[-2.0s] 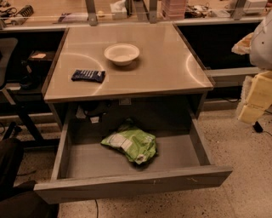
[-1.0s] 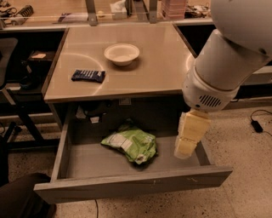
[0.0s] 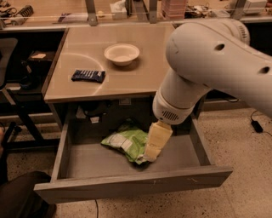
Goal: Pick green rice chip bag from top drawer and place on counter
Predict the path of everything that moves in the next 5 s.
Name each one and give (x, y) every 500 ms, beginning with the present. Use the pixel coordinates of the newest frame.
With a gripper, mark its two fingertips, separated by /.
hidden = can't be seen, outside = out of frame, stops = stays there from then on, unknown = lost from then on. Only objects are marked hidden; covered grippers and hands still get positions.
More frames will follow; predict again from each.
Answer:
robot gripper with yellow fingers: (148, 160)/(160, 106) (142, 160)/(153, 110) (139, 162)/(150, 115) (127, 157)/(142, 117) (122, 154)/(139, 119) (122, 155)/(138, 120) (119, 159)/(136, 125) (116, 159)/(133, 128) (119, 158)/(134, 133) (122, 157)/(133, 139) (125, 155)/(131, 144)

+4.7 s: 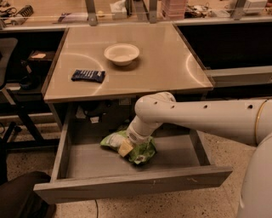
green rice chip bag: (130, 143) (130, 143) (137, 141) (148, 137) (162, 130) (173, 117) (179, 103) (180, 89) (175, 76) (169, 69) (165, 65)
robot gripper with yellow fingers: (123, 156)/(132, 142) (125, 155)/(131, 146) (132, 151)/(136, 144) (143, 146)/(147, 139) (155, 140)/(160, 133) (166, 127)/(171, 120) (172, 112)/(176, 105) (172, 98)/(177, 91) (168, 85)/(173, 78) (163, 77)/(167, 71) (159, 74)/(163, 67)

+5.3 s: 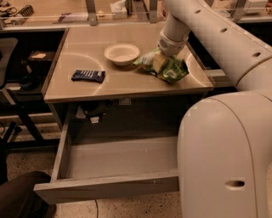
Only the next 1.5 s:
robot gripper with yellow fingers: (156, 73)/(161, 67) (156, 73)/(161, 66) (155, 74)/(163, 62) (153, 75)/(164, 57)

